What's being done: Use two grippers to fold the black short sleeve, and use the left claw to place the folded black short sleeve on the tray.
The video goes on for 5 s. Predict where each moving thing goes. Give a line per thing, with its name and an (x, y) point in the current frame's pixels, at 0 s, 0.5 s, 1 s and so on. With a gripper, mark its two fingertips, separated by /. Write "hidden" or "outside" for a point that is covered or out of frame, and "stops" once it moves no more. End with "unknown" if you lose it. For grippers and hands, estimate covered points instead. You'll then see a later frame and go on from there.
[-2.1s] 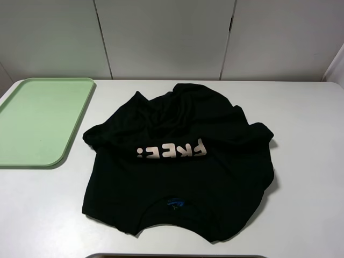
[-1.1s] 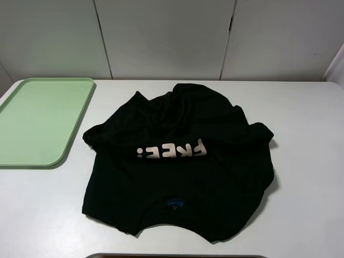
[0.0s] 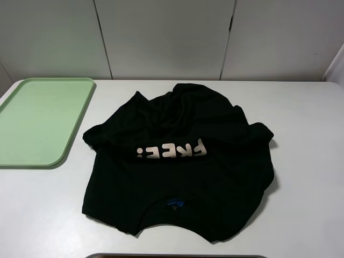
left gripper: outside outside outside (41, 154)/(10, 123) (46, 152)/(15, 121) (48, 150)/(17, 118) (48, 150)/(19, 115) (47, 149)/(21, 112) (67, 142)/(41, 110) (89, 140)/(65, 112) (98, 134)/(75, 111)
right gripper: outside outside outside (288, 128)/(290, 131) (275, 145)/(279, 148) (264, 143)/(272, 156) (255, 131)/(269, 159) (246, 120)/(265, 162) (243, 117)/(264, 163) stops

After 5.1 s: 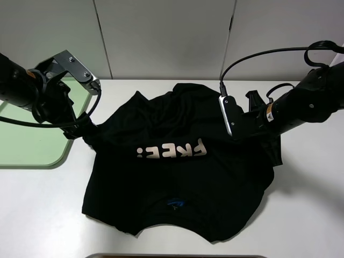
left gripper: (100, 132)/(77, 110) (101, 131)/(78, 109) (101, 131)/(78, 109) (101, 131)/(78, 109) (101, 131)/(78, 109) (103, 137)/(87, 110) (105, 143)/(97, 112) (110, 140)/(113, 115) (105, 148)/(111, 128) (102, 148)/(107, 134) (100, 147)/(103, 138)
right gripper: (245, 118)/(263, 164) (242, 113)/(258, 160) (240, 110)/(255, 155) (245, 118)/(267, 160) (246, 124)/(264, 165) (247, 125)/(266, 167) (249, 127)/(267, 168) (249, 127)/(267, 168) (249, 127)/(267, 168) (251, 132)/(264, 162) (253, 139)/(260, 155)

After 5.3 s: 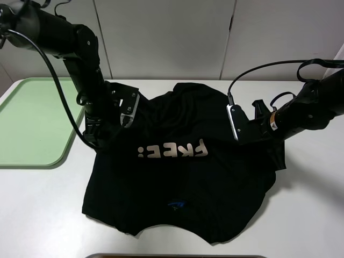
black short-sleeve shirt: (179, 162) (178, 162) (178, 162) (181, 138) (189, 71) (188, 105) (180, 115) (176, 125) (174, 135) (173, 145) (173, 147)
left gripper: (99, 146)/(102, 141) (98, 145)/(101, 141) (98, 144)/(101, 141) (95, 106)/(98, 104) (49, 22)/(53, 19) (39, 40)/(43, 37) (67, 88)/(71, 85) (80, 117)/(84, 115) (78, 128)/(81, 125) (76, 137)/(79, 132) (81, 136)/(82, 115)
right gripper: (255, 142)/(258, 151) (255, 142)/(257, 149) (255, 142)/(257, 146) (260, 89)/(262, 93) outside (325, 54)/(327, 58) (281, 62)/(283, 66) (260, 72)/(262, 76) (260, 86)/(262, 89) (260, 97)/(263, 100) (261, 91)/(268, 97)

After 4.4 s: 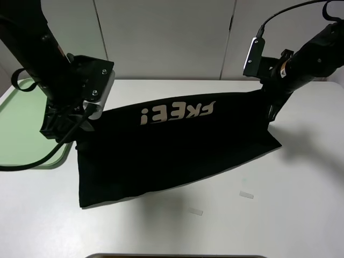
left gripper: (75, 138)/(78, 134) (80, 136)/(82, 117) (85, 135)/(85, 100) (78, 101)/(66, 56) outside outside outside outside outside outside outside
right gripper: (260, 97)/(262, 101) (261, 91)/(267, 97) (262, 85)/(272, 94) (269, 58)/(281, 69) (270, 51)/(282, 63) (269, 49)/(281, 61) (267, 48)/(280, 59) (264, 49)/(278, 59) (260, 66)/(274, 73) (253, 85)/(269, 89) (245, 95)/(266, 95)

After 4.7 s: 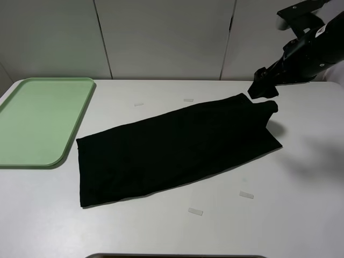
right gripper: (249, 94)/(266, 96) (242, 96)/(266, 95) (234, 99)/(266, 93) (243, 97)/(276, 94) (251, 89)/(284, 97) (251, 87)/(283, 104) (249, 92)/(279, 111) (248, 98)/(274, 117) (254, 110)/(266, 119) (255, 112)/(260, 117) (253, 116)/(257, 119)

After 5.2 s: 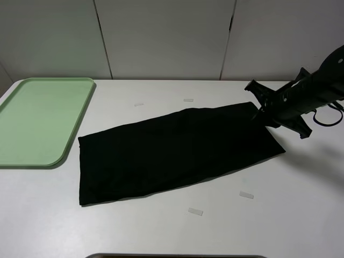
black short-sleeve shirt: (175, 151) (182, 153) (183, 154) (183, 153) (183, 153) (183, 153) (183, 153) (183, 153) (183, 153) (188, 153) (208, 148)
right gripper: (253, 118)/(256, 121) (255, 117)/(264, 134) (258, 128)/(277, 150) (260, 115)/(283, 131) (274, 117)/(302, 123) (279, 122)/(311, 122) (272, 126)/(297, 131) (268, 122)/(284, 131) (263, 122)/(271, 128) (262, 123)/(266, 126) (272, 112)/(276, 115)

